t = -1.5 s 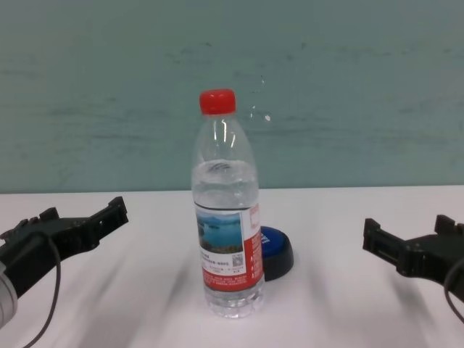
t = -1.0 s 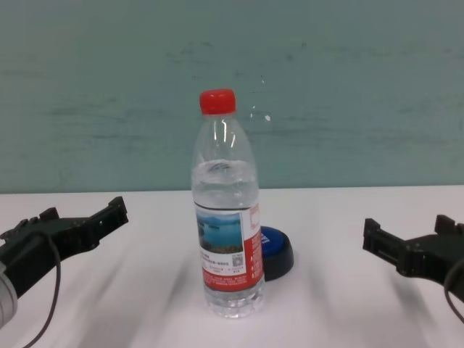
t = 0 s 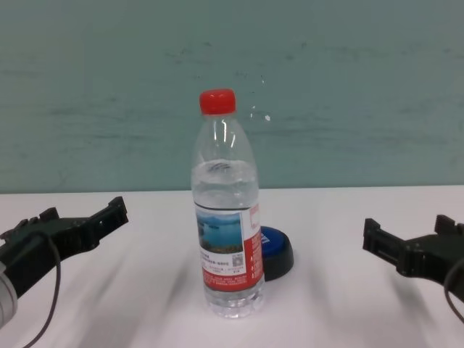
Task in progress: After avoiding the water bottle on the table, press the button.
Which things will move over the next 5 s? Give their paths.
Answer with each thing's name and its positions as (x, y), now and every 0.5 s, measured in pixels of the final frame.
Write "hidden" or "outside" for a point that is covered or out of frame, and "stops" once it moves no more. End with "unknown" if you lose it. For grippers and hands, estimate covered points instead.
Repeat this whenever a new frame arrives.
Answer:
robot's left gripper: (65, 203) (64, 204) (28, 199) (12, 201) (4, 218) outside outside outside (9, 198) (22, 209) (37, 177)

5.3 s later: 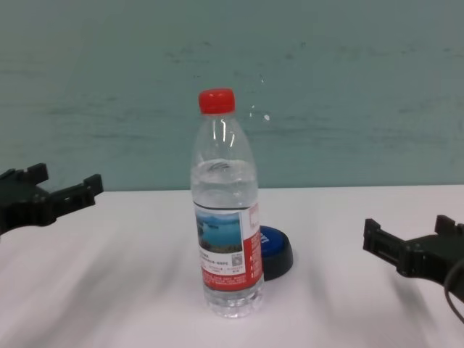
robot's left gripper: (54, 163) (88, 169) (113, 170) (129, 174) (131, 168) (136, 178) (149, 183) (157, 187) (145, 185) (117, 183) (61, 174)

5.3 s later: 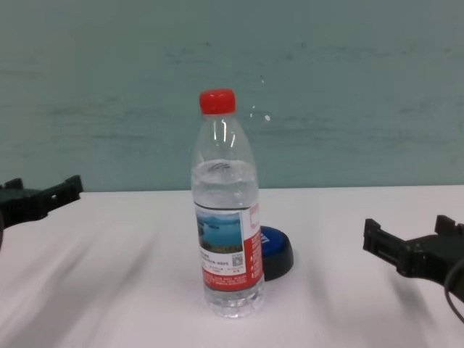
robot's left gripper: (28, 175) (14, 185) (27, 201) (50, 232) (57, 248) (67, 266) (75, 268) (69, 265) (71, 265) (70, 265) (85, 260)

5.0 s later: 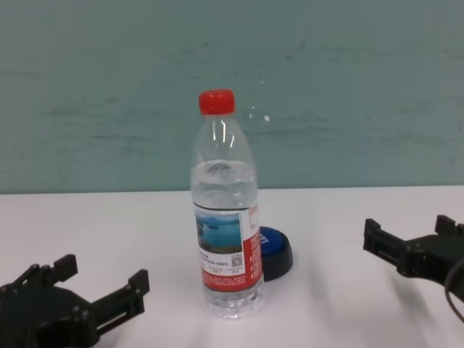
robot's left gripper: (85, 260) (88, 254) (94, 246) (111, 248) stops
robot's right gripper: (412, 212) (412, 212) (412, 212) (412, 212) (412, 212) (412, 212) (415, 211) (409, 211) (386, 203) (363, 202) (370, 216)

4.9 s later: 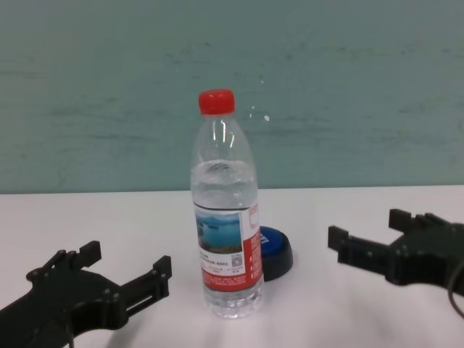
robot's right gripper: (371, 211) (367, 225) (369, 223) (369, 223) (365, 220) (388, 202) (394, 189) (395, 164) (387, 156) (364, 154) (342, 159)

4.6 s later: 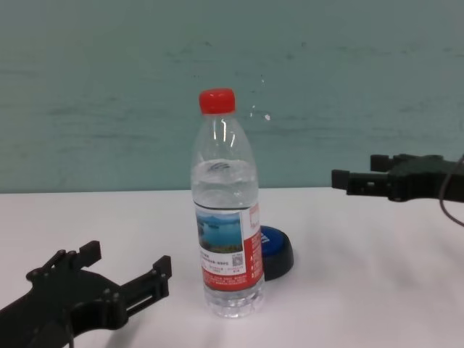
robot's right gripper: (359, 155) (338, 160) (318, 172) (311, 174) (296, 179) (287, 187) (287, 189) (285, 194) (287, 206) (286, 210) (286, 197)

